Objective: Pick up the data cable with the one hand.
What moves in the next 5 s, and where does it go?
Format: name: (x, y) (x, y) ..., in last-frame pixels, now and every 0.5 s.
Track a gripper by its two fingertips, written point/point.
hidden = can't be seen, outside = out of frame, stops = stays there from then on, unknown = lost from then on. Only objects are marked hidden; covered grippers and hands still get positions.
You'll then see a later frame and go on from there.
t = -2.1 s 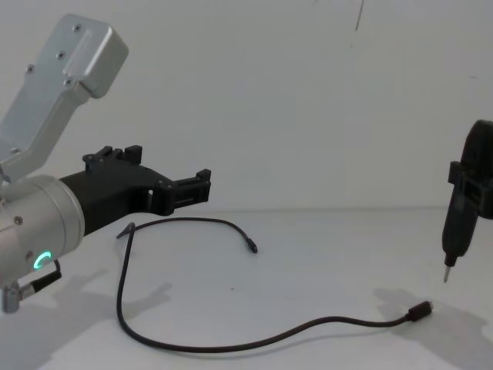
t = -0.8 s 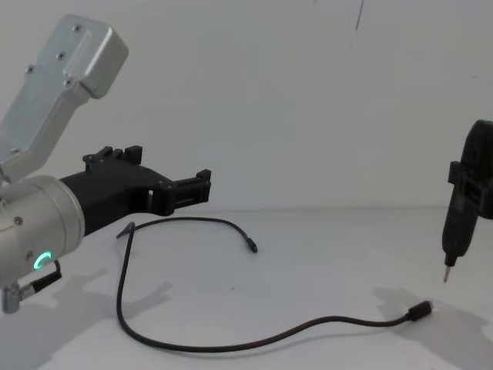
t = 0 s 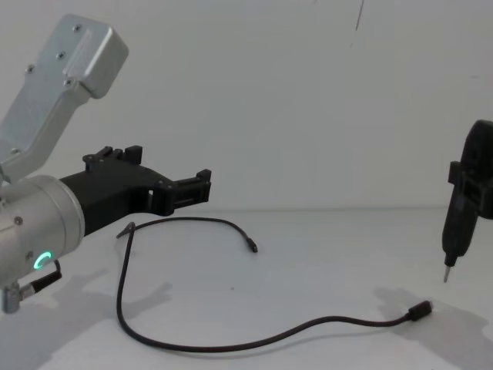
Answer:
black data cable: (234, 302) (234, 302) (234, 302) (234, 302) (234, 302) (234, 302) (234, 302) (234, 302) (230, 300) (223, 296) (218, 292)
left gripper: (205, 177)/(135, 152) (244, 196)/(178, 167) (284, 215)/(221, 182) (311, 236)/(252, 199) (321, 259)/(265, 220) (331, 283)/(278, 240) (336, 304)/(285, 258) (333, 319)/(283, 272) (327, 317)/(287, 279) (316, 308)/(295, 287) (308, 302)/(301, 292)

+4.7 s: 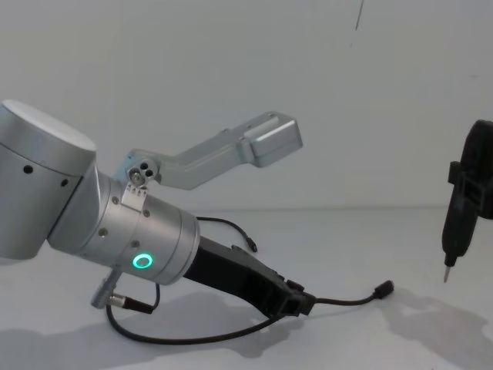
black data cable: (220, 294) (217, 291) (211, 282) (204, 272) (198, 268) (195, 267) stops
black voltage tester pen: (467, 197) (467, 197) (473, 183) (478, 164) (468, 152) (456, 166) (457, 170) (459, 168) (445, 165) (438, 164) (437, 167)
left gripper: (310, 304)/(299, 291) (307, 301)/(302, 294) (286, 279)/(282, 272) (260, 262)/(256, 254) (240, 256)/(238, 248) (233, 254)/(231, 245) stops
right gripper: (471, 182)/(454, 172) (471, 182)/(454, 172) (483, 160)/(466, 151) (491, 135)/(481, 126) (491, 118)/(480, 107) (479, 138)/(464, 128) (480, 145)/(465, 135) (482, 145)/(467, 134) (470, 140)/(454, 129) (463, 139)/(447, 129) (461, 142)/(446, 131)

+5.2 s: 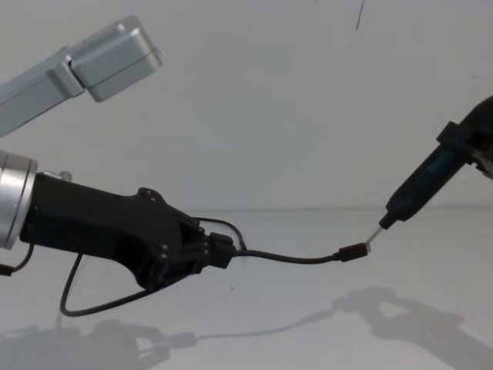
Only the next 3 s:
black voltage tester pen: (437, 168) (441, 168) (446, 169) (448, 172) (447, 176) (444, 178) (443, 177)
right gripper: (461, 143)/(445, 133) (464, 144)/(449, 133) (469, 145)/(454, 135) (472, 149)/(457, 138) (471, 152)/(455, 141) (467, 154)/(452, 143) (466, 154)/(450, 143)

